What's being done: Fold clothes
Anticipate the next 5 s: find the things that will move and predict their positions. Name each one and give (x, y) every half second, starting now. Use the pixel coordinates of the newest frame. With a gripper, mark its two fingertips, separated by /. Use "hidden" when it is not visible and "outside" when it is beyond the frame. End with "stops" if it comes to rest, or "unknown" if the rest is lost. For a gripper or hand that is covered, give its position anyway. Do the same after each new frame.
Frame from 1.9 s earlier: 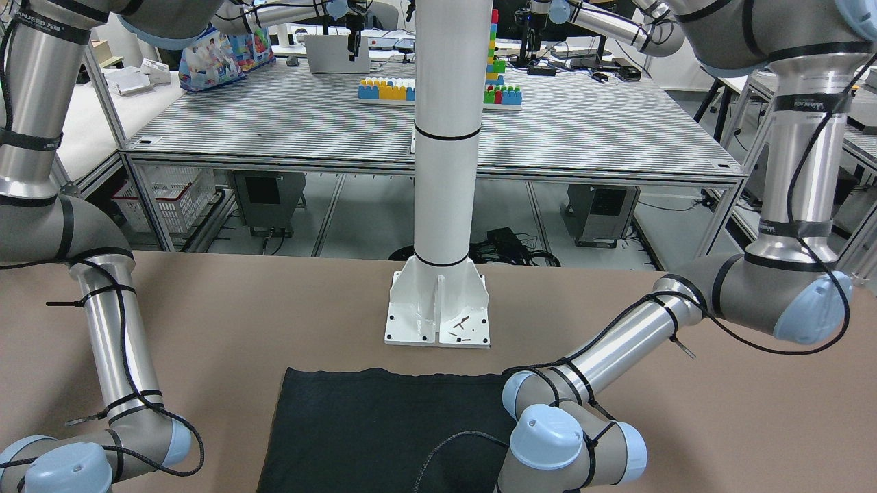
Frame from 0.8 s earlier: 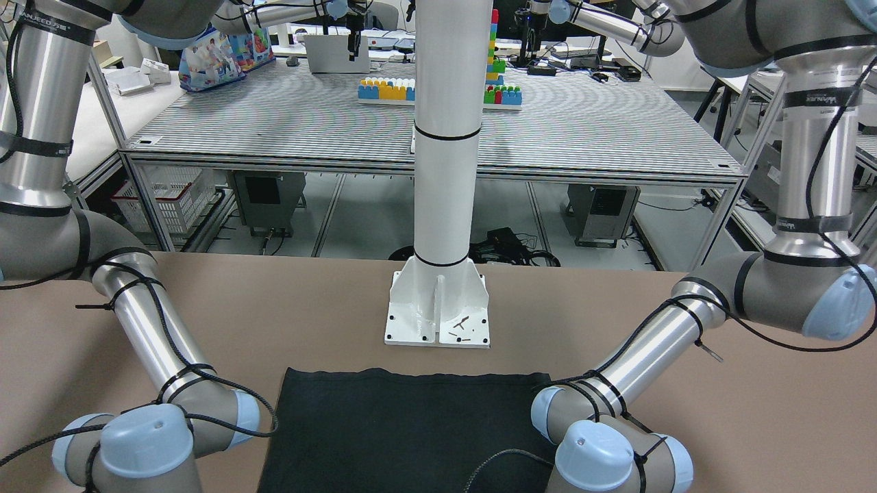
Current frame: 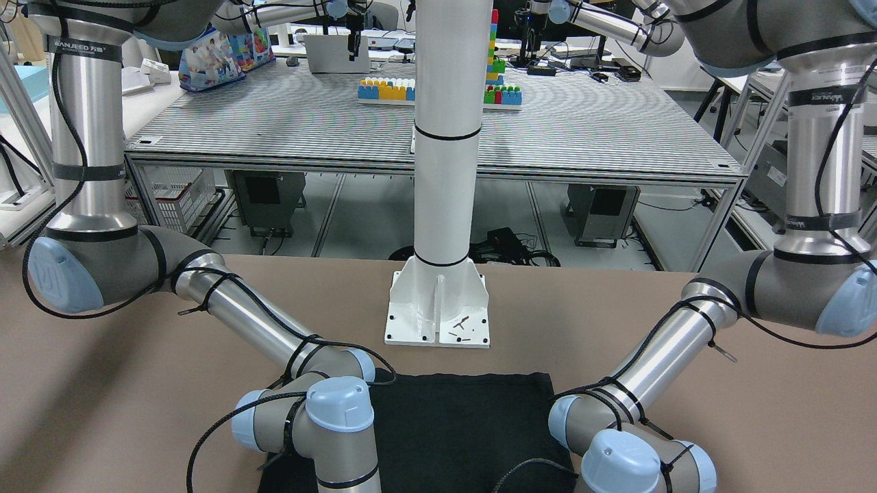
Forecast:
left gripper: outside outside outside (338, 409)/(382, 400) (326, 390)/(364, 385) (310, 364)/(340, 366) (312, 363)/(342, 365) (312, 363)/(342, 365) (311, 364)/(341, 365) (310, 364)/(340, 366) (279, 371)/(309, 370)
right gripper: outside outside outside (578, 444)/(618, 449) (563, 413)/(598, 421) (542, 373)/(571, 382) (529, 373)/(559, 380) (529, 373)/(553, 378) (534, 373)/(549, 377) stops

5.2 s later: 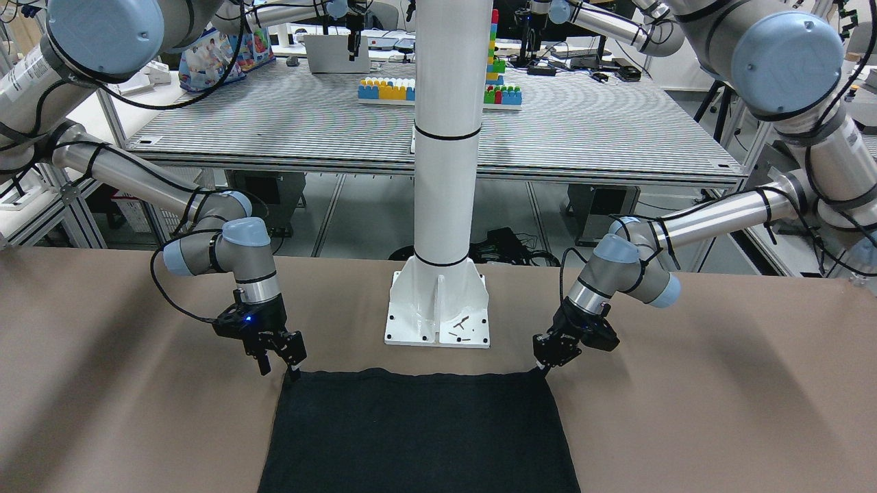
black T-shirt: (418, 435) (418, 435) (418, 435) (418, 435) (419, 433) (420, 436) (422, 436) (432, 397) (435, 400) (433, 423) (431, 445)
left gripper: (265, 374)/(295, 373) (273, 376)/(294, 375) (282, 378)/(292, 378) (290, 373)/(294, 373) (296, 359)/(300, 359) (303, 364)/(307, 363) (311, 361)/(315, 359) (321, 290)/(326, 289) (305, 303)/(309, 301) (276, 352)/(281, 351) (248, 402)/(253, 401)
right gripper: (541, 373)/(545, 374) (541, 373)/(545, 374) (540, 373)/(544, 374) (540, 368)/(544, 370) (541, 358)/(545, 359) (548, 369)/(552, 370) (553, 370)/(557, 372) (544, 287)/(548, 289) (557, 309)/(561, 310) (580, 376)/(585, 379) (603, 444)/(608, 447)

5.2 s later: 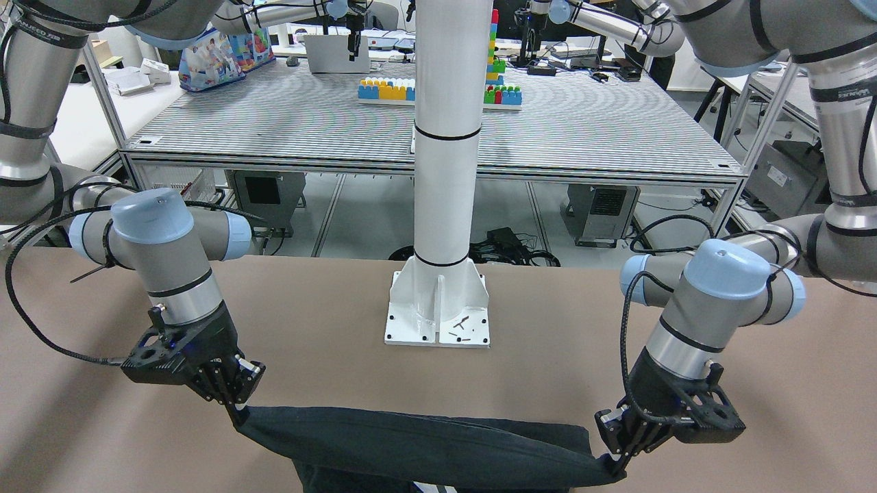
right gripper: (611, 470)/(617, 472) outside outside outside outside outside (570, 451)/(617, 461) (573, 447)/(606, 456) (576, 443)/(595, 449) (578, 440)/(584, 442) outside

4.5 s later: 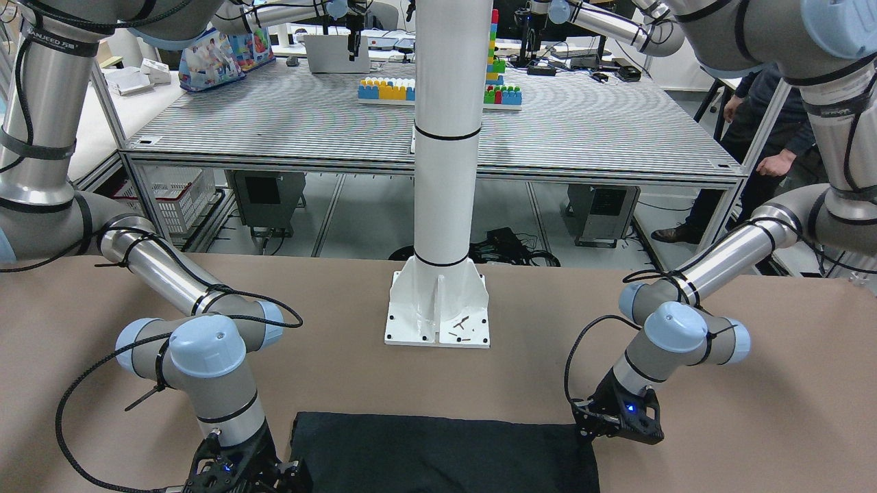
black T-shirt: (441, 459) (432, 459) (441, 464) (454, 469) (458, 471) (458, 471) (458, 471) (458, 471) (456, 470) (450, 462) (443, 455)

